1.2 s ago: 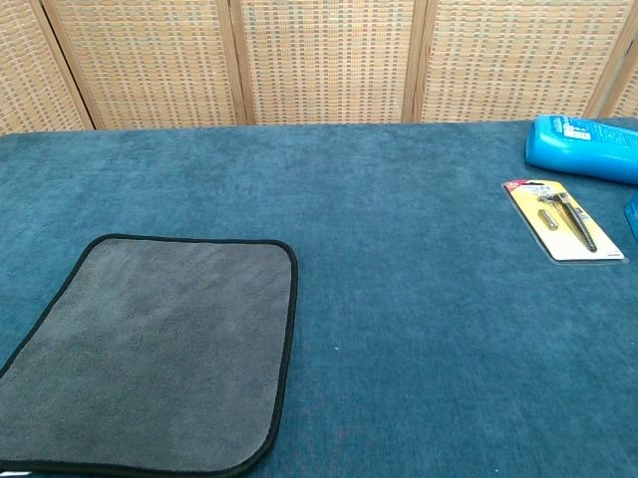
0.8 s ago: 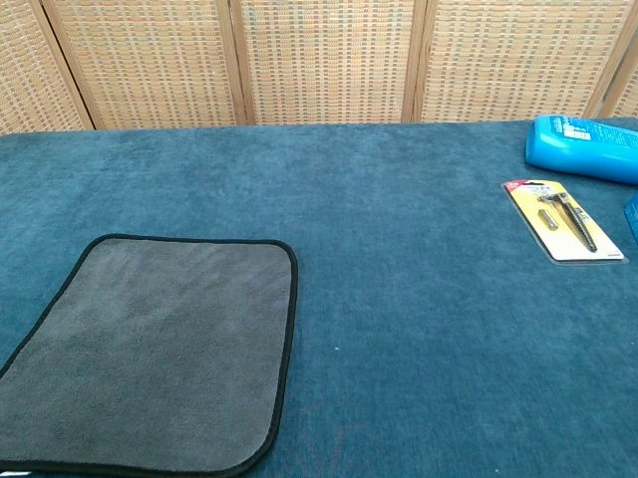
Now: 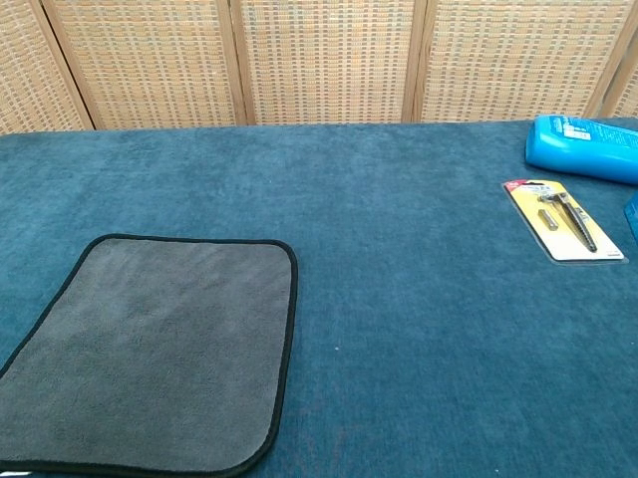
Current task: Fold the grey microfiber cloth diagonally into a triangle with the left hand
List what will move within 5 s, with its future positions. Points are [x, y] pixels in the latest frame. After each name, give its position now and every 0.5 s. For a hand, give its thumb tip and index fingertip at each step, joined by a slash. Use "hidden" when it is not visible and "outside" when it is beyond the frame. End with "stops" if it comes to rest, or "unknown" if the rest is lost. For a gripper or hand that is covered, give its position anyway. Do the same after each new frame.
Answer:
grey and green microfiber cloth: [150, 354] [150, 354] [150, 354] [150, 354] [150, 354] [150, 354] [150, 354] [150, 354] [150, 352] [157, 345] [172, 331]
left robot hand: outside outside [0, 357]/[7, 319] [0, 408]/[1, 379] [0, 428]/[3, 399] [0, 437]/[5, 409] [0, 439]/[10, 414] [0, 433]/[13, 412] [0, 417]/[1, 409] [0, 379]/[0, 373] [46, 312]/[45, 304]

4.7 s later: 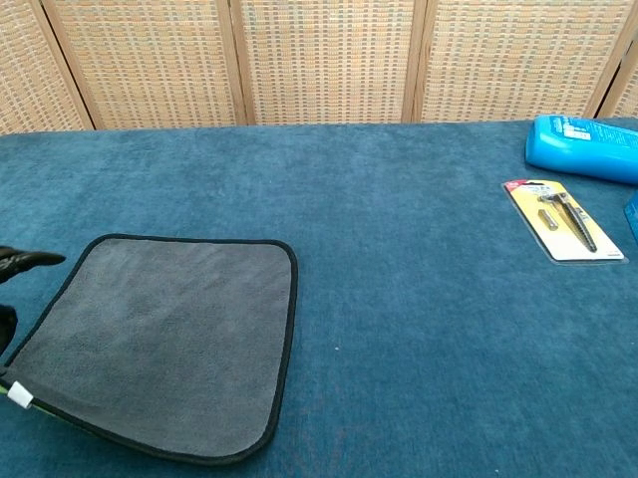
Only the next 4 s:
grey and green microfiber cloth: [161, 341] [179, 325] [200, 304] [210, 302] stops
left robot hand: [0, 358]/[0, 353] [77, 281]/[76, 272] [186, 220]/[186, 211] [232, 233]/[232, 227] [238, 232]/[246, 215] [226, 218]/[268, 153] [151, 221]/[186, 138] [0, 239]/[18, 155] outside

